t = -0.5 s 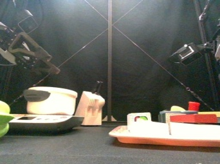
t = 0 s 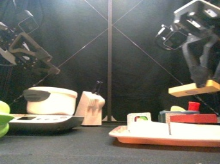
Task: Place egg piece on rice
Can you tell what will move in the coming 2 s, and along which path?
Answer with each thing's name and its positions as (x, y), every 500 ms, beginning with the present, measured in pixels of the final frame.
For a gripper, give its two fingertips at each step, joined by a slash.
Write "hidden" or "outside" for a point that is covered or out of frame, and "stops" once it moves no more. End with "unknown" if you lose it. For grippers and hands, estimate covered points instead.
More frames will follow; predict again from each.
yellow egg piece: (195, 89) (179, 96) (163, 102) (154, 112) (152, 117)
robot's right gripper: (178, 77)/(196, 86) (144, 82)/(170, 88) (145, 97)/(174, 100) (140, 106)/(167, 109) (140, 110)/(167, 113)

